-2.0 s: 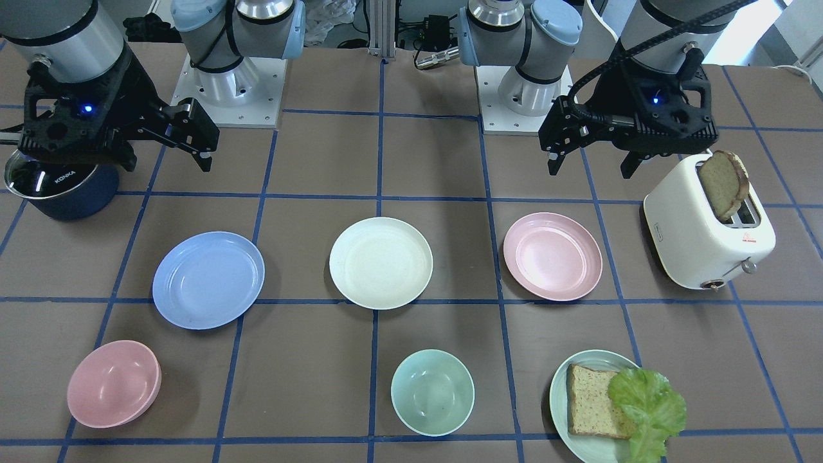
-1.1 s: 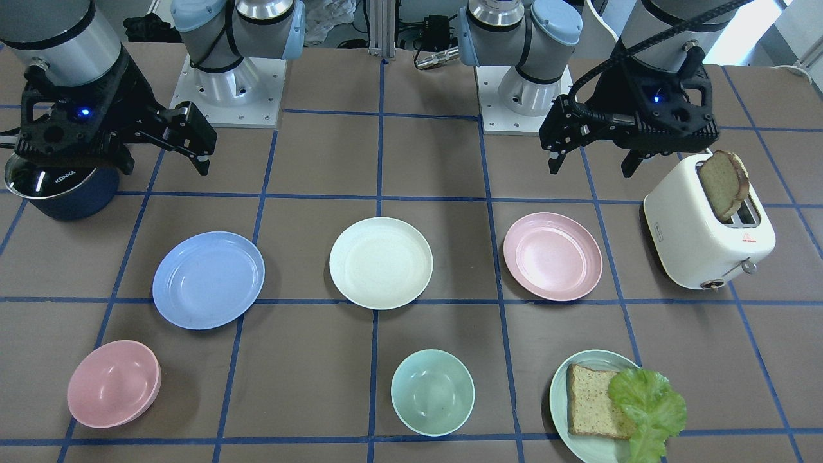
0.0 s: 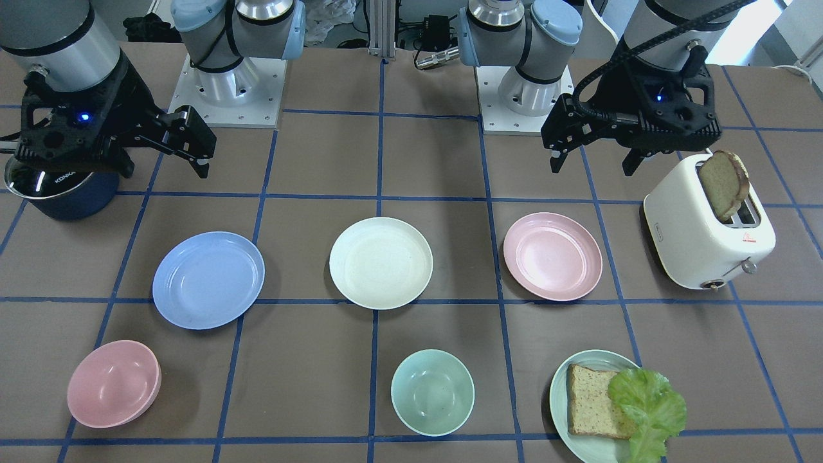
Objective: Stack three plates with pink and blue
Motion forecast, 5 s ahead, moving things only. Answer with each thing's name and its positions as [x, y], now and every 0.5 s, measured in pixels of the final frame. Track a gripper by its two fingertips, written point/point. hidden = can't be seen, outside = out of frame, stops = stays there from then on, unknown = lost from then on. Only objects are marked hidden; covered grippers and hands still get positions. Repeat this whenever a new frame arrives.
pink plate: [553, 256] [553, 256] [553, 256] [553, 256] [553, 256] [554, 259] [555, 263] [521, 267] [480, 271] [440, 276] [417, 272]
robot's left gripper: [623, 170]/[557, 168] [623, 167]/[557, 165] [589, 191]/[532, 188] [551, 237]/[504, 234] [533, 254]/[491, 252] [516, 261]/[497, 260] [511, 263]/[506, 263] [496, 265]/[494, 265] [456, 265]/[454, 265] [390, 273]/[387, 273] [346, 259]/[344, 259]
robot's right gripper: [204, 173]/[136, 173] [201, 176]/[132, 176] [159, 185]/[89, 189] [121, 210]/[56, 215] [119, 231]/[60, 236] [137, 243]/[82, 247] [149, 249]/[101, 253] [159, 258]/[127, 260] [166, 264]/[139, 264] [172, 271]/[149, 270] [171, 276]/[152, 275]

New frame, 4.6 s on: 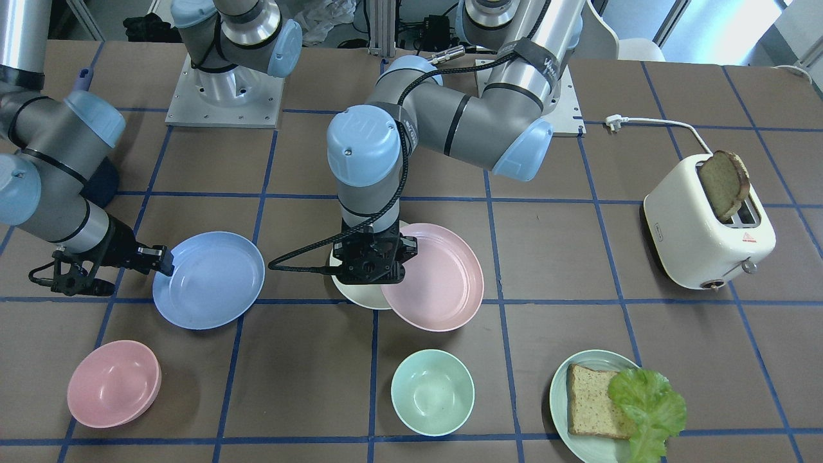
pink plate: [431, 277] [413, 271] [396, 265] [382, 260] stops
blue plate: [208, 279] [209, 280] [210, 282] [213, 283] [224, 285] [235, 287] [261, 282] [308, 268] [355, 254] [365, 252] [371, 253]
robot's left gripper: [379, 273]/[376, 273] [341, 255]/[338, 255] [335, 251]/[333, 251] [347, 255]/[330, 256] [379, 263]/[329, 266] [447, 266]/[387, 270] [519, 220]/[455, 222] [568, 182]/[506, 189] [580, 170]/[519, 178] stops
robot's right gripper: [172, 272]/[150, 271] [170, 277]/[153, 276] [171, 278]/[158, 277] [165, 279]/[163, 279] [154, 285]/[152, 285] [154, 286]/[152, 286] [213, 270]/[210, 270] [282, 250]/[279, 250] [306, 239]/[304, 239] [323, 241]/[321, 241] [326, 240]/[323, 240]

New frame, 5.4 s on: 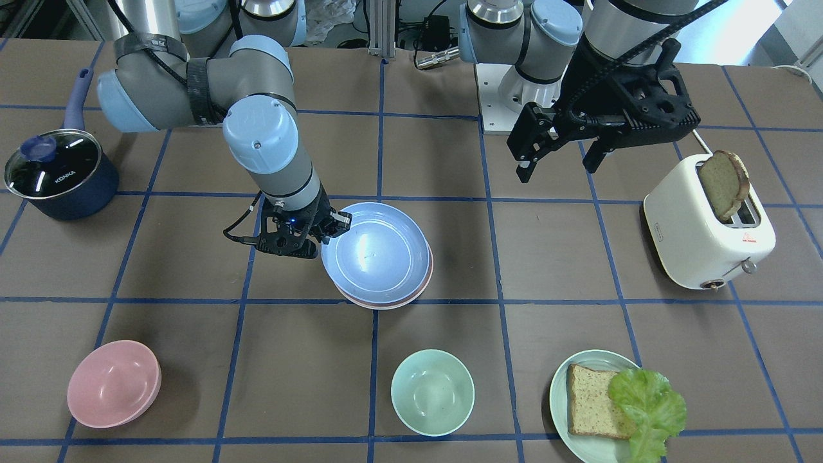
robot's right gripper: [326, 239]/[324, 238] [332, 237]/[330, 237] [332, 237]/[330, 237] [333, 237]/[331, 237] [335, 239]/[333, 239] [336, 241]/[334, 240] [336, 243]/[334, 243] [343, 245]/[324, 243] [343, 250]/[296, 246] [306, 247]/[253, 246] [266, 212]/[208, 212]

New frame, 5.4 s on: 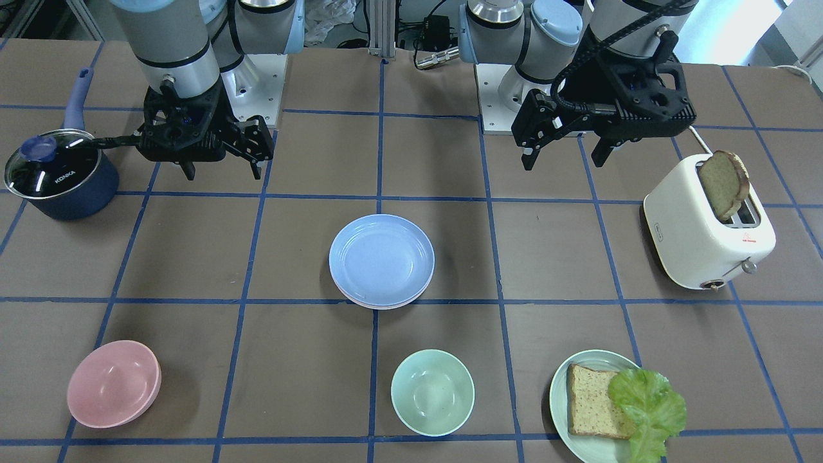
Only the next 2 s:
robot's right gripper: [256, 174]/[196, 175] [248, 126]/[183, 128] [245, 115]/[179, 117] [250, 117]/[184, 120] [246, 125]/[180, 127]

